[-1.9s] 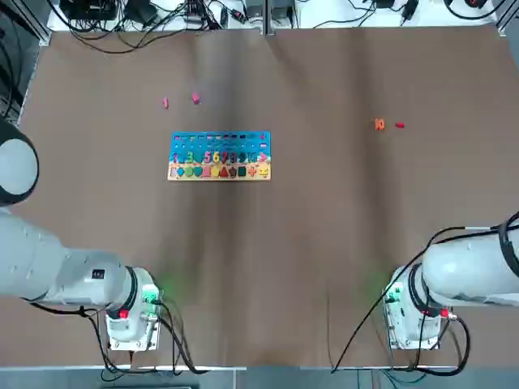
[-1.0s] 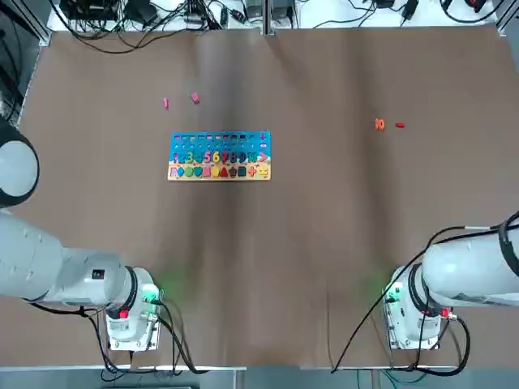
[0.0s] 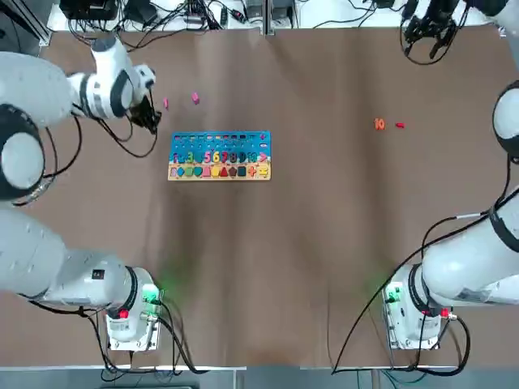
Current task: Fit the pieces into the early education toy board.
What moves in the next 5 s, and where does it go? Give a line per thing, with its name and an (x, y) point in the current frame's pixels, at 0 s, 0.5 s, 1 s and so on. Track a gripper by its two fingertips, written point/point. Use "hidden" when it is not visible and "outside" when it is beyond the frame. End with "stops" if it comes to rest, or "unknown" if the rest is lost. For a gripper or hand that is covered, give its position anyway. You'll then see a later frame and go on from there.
blue number and shape puzzle board: (220, 156) (220, 156) (220, 156) (232, 155) (252, 155) (278, 155) (298, 156) stops
left gripper: (153, 134)/(157, 132) (161, 151)/(165, 149) (168, 158)/(171, 156) (182, 157)/(185, 156) (200, 156)/(204, 155) (226, 158)/(229, 156) (245, 160)/(248, 158) (234, 143)/(239, 141) (204, 88)/(217, 85) (193, 93)/(209, 86) (188, 100)/(205, 92)
right gripper: (406, 55)/(432, 58) (393, 63)/(418, 64) (383, 72)/(407, 74) (376, 86)/(399, 87) (371, 101)/(392, 103) (374, 117)/(391, 118) (374, 121)/(390, 122) (373, 121)/(389, 122) (373, 122)/(388, 123) stops

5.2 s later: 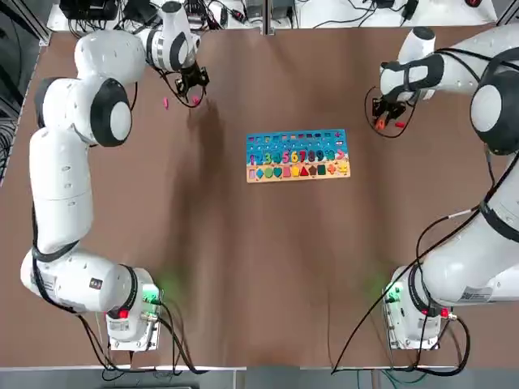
pink rectangle piece: (195, 98) (195, 98) (195, 98) (195, 98) (194, 97) (194, 97) (194, 96) (197, 95) (214, 115) (236, 140) (249, 158)
orange number 10 piece: (379, 124) (379, 124) (379, 124) (379, 124) (379, 124) (379, 124) (379, 124) (379, 124) (362, 127) (341, 131) (333, 139)
left gripper: (187, 103)/(205, 96) (187, 103)/(204, 97) (188, 103)/(203, 98) (189, 101)/(200, 98) (191, 100)/(198, 97) (191, 100)/(198, 97) (191, 98)/(198, 96) (193, 97)/(201, 95) (211, 117)/(219, 115) (232, 142)/(240, 141) (245, 160)/(253, 159)
right gripper: (375, 124)/(385, 125) (375, 124)/(385, 125) (375, 124)/(385, 125) (375, 125)/(385, 126) (375, 126)/(385, 127) (375, 126)/(385, 127) (375, 126)/(385, 127) (374, 126)/(385, 127) (357, 128)/(368, 129) (335, 132)/(347, 132) (328, 139)/(339, 140)

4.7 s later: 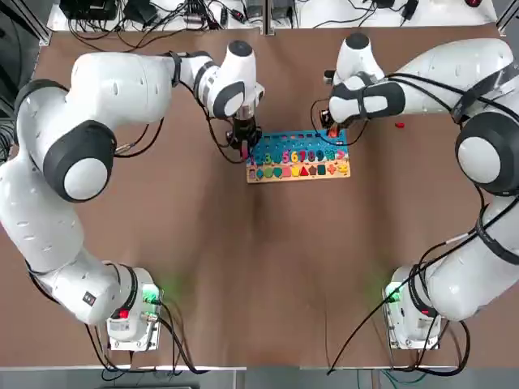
pink rectangle piece: (245, 150) (251, 164) (252, 167) (252, 168) (251, 169) stops
orange number 10 piece: (332, 132) (334, 143) (333, 146) (333, 148) (332, 150) (332, 153) stops
left gripper: (241, 152)/(249, 151) (247, 166)/(255, 165) (248, 169)/(256, 168) stops
right gripper: (327, 133)/(338, 134) (329, 143)/(339, 145) (329, 146)/(338, 148) (328, 148)/(338, 150) (327, 150)/(337, 152) (327, 153)/(338, 154) stops

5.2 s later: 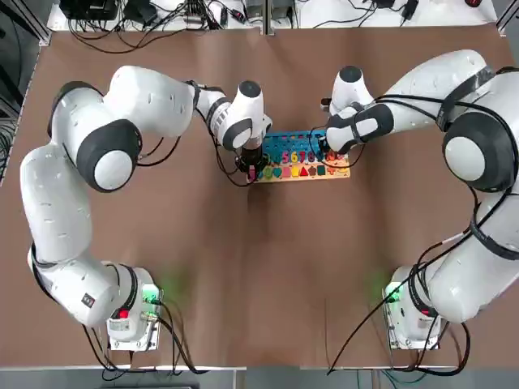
right gripper: (325, 156)/(336, 156) (325, 156)/(337, 156) (325, 152)/(337, 153) (325, 148)/(338, 149) (330, 141)/(344, 142) (354, 124)/(366, 125) (378, 115)/(390, 117) (392, 118)/(404, 119) (395, 123)/(405, 124) stops

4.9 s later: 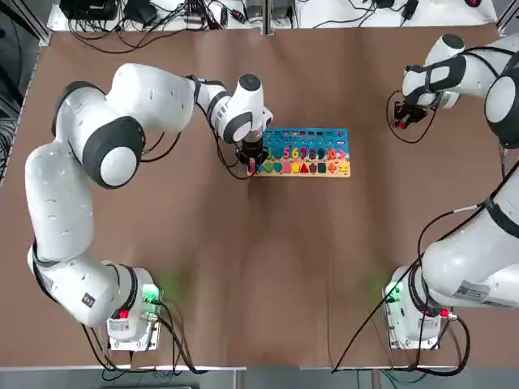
left gripper: (248, 167)/(256, 166) (248, 167)/(257, 166) (247, 167)/(257, 166) (247, 166)/(257, 165) (247, 165)/(257, 164) (247, 164)/(256, 163) (247, 163)/(256, 162) (247, 163)/(256, 162) (245, 154)/(257, 154) (228, 123)/(240, 121) (195, 98)/(208, 95)

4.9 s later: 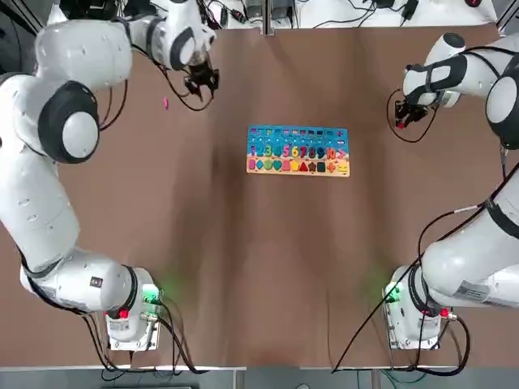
pink number 1 piece: (165, 103) (165, 103) (165, 103) (165, 103) (165, 103) (165, 103) (164, 103) (164, 100) (180, 105) (216, 128) (246, 146)
red minus sign piece: (400, 125) (400, 125) (397, 110) (375, 114) (356, 118) (345, 130) (341, 135) (341, 139) stops
left gripper: (200, 99)/(213, 96) (175, 96)/(188, 92) (159, 100)/(172, 97) (160, 104)/(172, 100) (161, 106)/(172, 102) (161, 109)/(171, 105) (162, 107)/(166, 105) (162, 104)/(166, 102) (178, 109)/(182, 107) (214, 132)/(218, 130) (244, 150)/(248, 148)
right gripper: (396, 126)/(405, 126) (395, 125)/(405, 126) (392, 110)/(401, 111) (371, 114)/(380, 115) (351, 118)/(361, 119) (340, 129)/(349, 130) (337, 135)/(346, 136) (337, 139)/(345, 140) stops

